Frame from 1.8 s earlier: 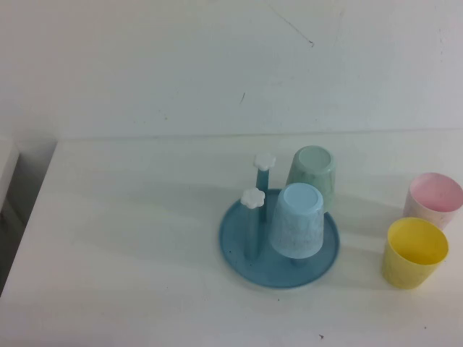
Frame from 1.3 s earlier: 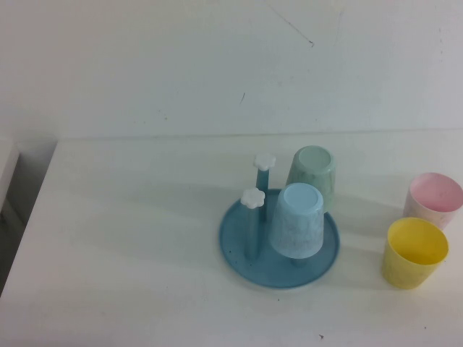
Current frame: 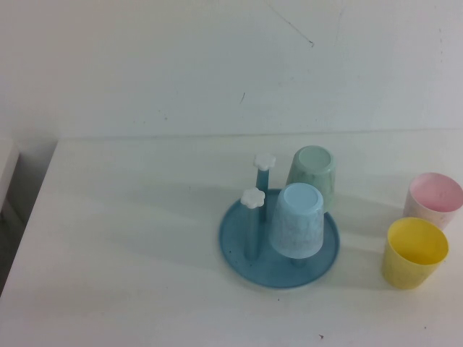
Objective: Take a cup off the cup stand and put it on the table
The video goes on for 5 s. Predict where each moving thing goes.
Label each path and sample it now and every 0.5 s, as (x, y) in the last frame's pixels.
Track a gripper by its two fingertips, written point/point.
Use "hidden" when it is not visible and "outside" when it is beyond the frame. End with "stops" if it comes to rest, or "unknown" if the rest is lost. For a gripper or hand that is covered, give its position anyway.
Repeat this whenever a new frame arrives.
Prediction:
light blue cup: (297, 220) (297, 220) (297, 220) (297, 220) (297, 220) (297, 220) (297, 220) (297, 220) (298, 221) (310, 196) (302, 140)
robot's left gripper: outside outside outside outside outside (23, 226)/(23, 226) (101, 195)/(101, 195) (102, 193)/(102, 193) (104, 188)/(104, 188) (106, 185)/(106, 185) (131, 142)/(131, 142)
robot's right gripper: outside outside outside outside outside outside (345, 207)/(346, 204) (295, 218)/(305, 180) (292, 225)/(301, 190) (291, 211)/(299, 180) (307, 117)/(325, 86)

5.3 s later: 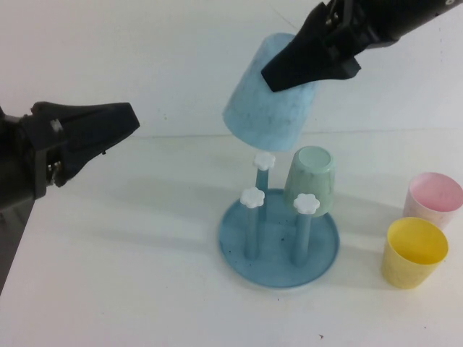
light blue cup: (272, 94) (232, 105) (196, 127) (178, 143) (153, 145) (118, 151) (133, 178) (162, 211) (180, 231) stops
robot's left gripper: (133, 120)/(138, 115) (140, 137)/(159, 106) (151, 132)/(162, 104) (160, 132)/(163, 127) (165, 141)/(166, 140) (128, 146)/(129, 146) (158, 197)/(159, 197) (200, 230)/(200, 230) (194, 234)/(210, 240) (197, 168)/(200, 169) (122, 111)/(123, 111)
robot's right gripper: (269, 77)/(291, 54) (238, 87)/(262, 76) (209, 117)/(226, 115) (198, 124)/(214, 120) (201, 126)/(217, 122) (272, 96)/(272, 95) (431, 219)/(431, 219) outside outside outside outside

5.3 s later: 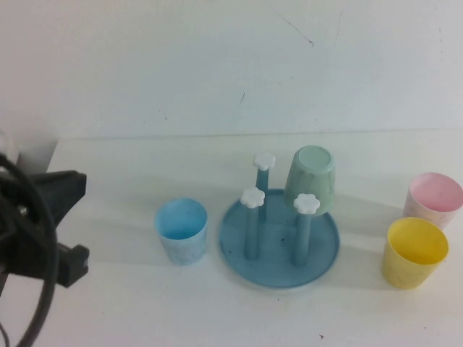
robot's left gripper: (86, 184)/(86, 185) (65, 207)/(65, 207) (52, 205)/(53, 205) outside outside outside stops

